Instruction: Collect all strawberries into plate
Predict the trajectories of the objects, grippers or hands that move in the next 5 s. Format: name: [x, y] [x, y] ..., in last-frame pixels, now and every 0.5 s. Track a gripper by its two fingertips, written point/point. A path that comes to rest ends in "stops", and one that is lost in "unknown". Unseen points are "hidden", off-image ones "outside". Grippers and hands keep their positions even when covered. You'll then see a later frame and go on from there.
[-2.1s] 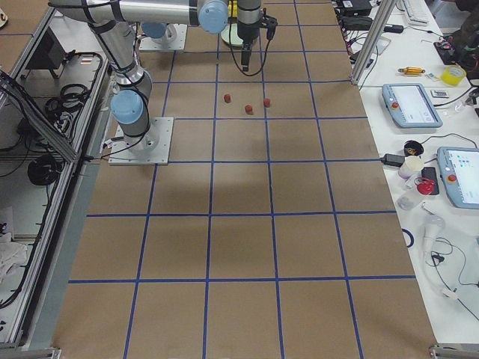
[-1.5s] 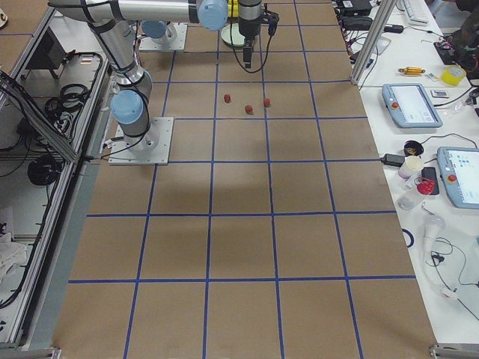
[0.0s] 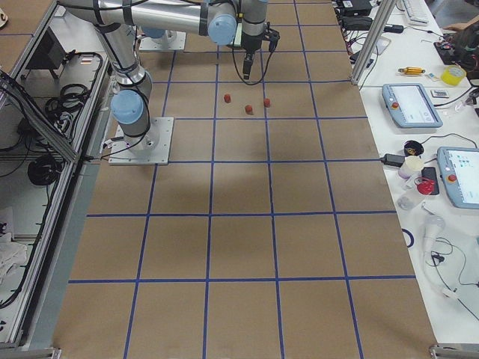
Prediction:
red strawberry: [249, 109] [249, 109] [249, 109] [249, 109] [251, 102] [253, 93] [256, 85] hidden hidden hidden hidden
left gripper: [246, 79]/[246, 76] [250, 92]/[249, 87] [249, 102]/[249, 97] [245, 111]/[246, 106] [248, 105]/[249, 100] [251, 96]/[252, 92] [255, 88]/[255, 84] [252, 78]/[252, 74] [247, 68]/[247, 64] [250, 74]/[249, 70] [254, 83]/[251, 78]

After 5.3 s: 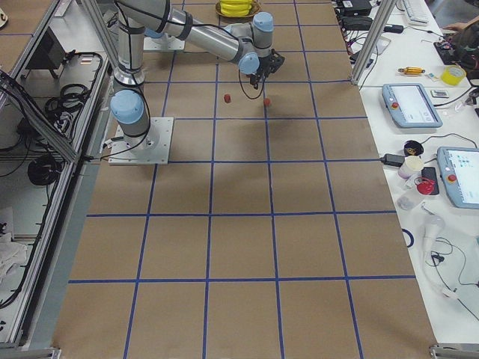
left gripper: [256, 89]/[252, 84] [256, 95]/[252, 90] [258, 98]/[254, 93] [261, 98]/[256, 94] [264, 98]/[259, 95] [265, 100]/[260, 96] [264, 103]/[259, 99] [263, 106]/[258, 102] [264, 107]/[260, 103] [265, 108]/[261, 103] [267, 108]/[263, 104]

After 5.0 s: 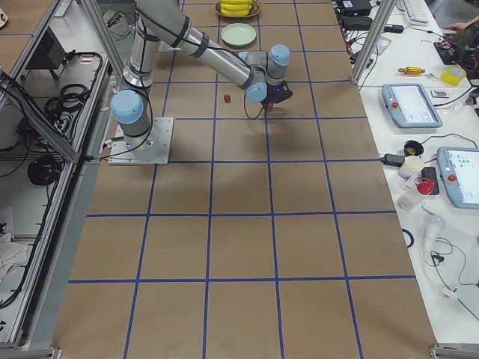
red strawberry: [269, 106] hidden hidden hidden hidden [237, 58] hidden hidden hidden hidden hidden
left gripper: [267, 108]/[263, 104] [259, 88]/[255, 83] [250, 67]/[247, 63] [245, 57]/[242, 53] [245, 58]/[242, 54] [245, 59]/[241, 54] [240, 69]/[236, 64] [233, 83]/[230, 79] [227, 98]/[223, 93] stops

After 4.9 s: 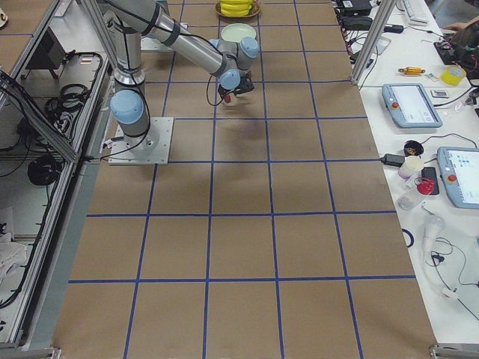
red strawberry: [228, 98] [233, 88] [239, 77] [244, 69] hidden hidden hidden hidden [248, 58] [248, 58] hidden
left gripper: [227, 100]/[223, 96] [233, 90]/[230, 86] [240, 79]/[236, 75] [245, 69]/[242, 66] [248, 62]/[245, 58] [246, 65]/[243, 60] [244, 68]/[241, 63] [241, 75]/[239, 70] [238, 81]/[238, 77] [236, 80]/[237, 76] [240, 74]/[240, 70]

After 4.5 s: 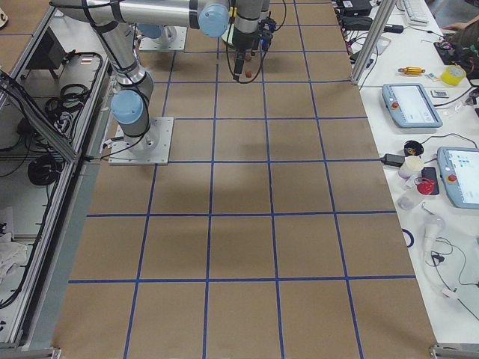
left gripper: [236, 81]/[237, 76] [240, 74]/[240, 70] [243, 68]/[243, 64] [244, 64]/[244, 60] [245, 64]/[245, 60] [246, 63]/[246, 60] [246, 63]/[246, 59] [247, 63]/[247, 59] [249, 62]/[249, 59] stops
right gripper: [247, 52]/[253, 55] [246, 55]/[253, 59] [245, 58]/[252, 62] [245, 58]/[252, 62] [246, 58]/[251, 61] [245, 54]/[250, 57] [241, 42]/[245, 44] [237, 34]/[241, 36] [237, 37]/[242, 40] [237, 45]/[243, 48] [237, 54]/[243, 59]

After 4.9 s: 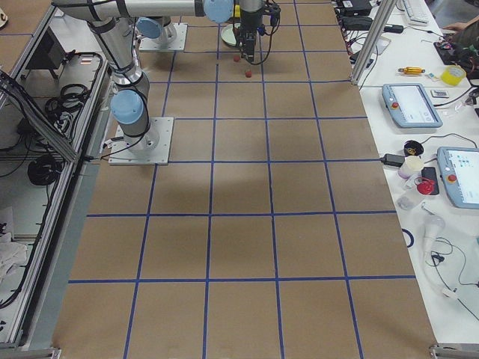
right gripper: [238, 53]/[244, 58] [235, 57]/[241, 62] [236, 56]/[240, 60] [237, 51]/[241, 54] [238, 45]/[241, 47] [240, 39]/[243, 42] [244, 41]/[250, 45] [247, 57]/[254, 62] [248, 67]/[255, 73] [247, 69]/[253, 75] [247, 70]/[252, 75]

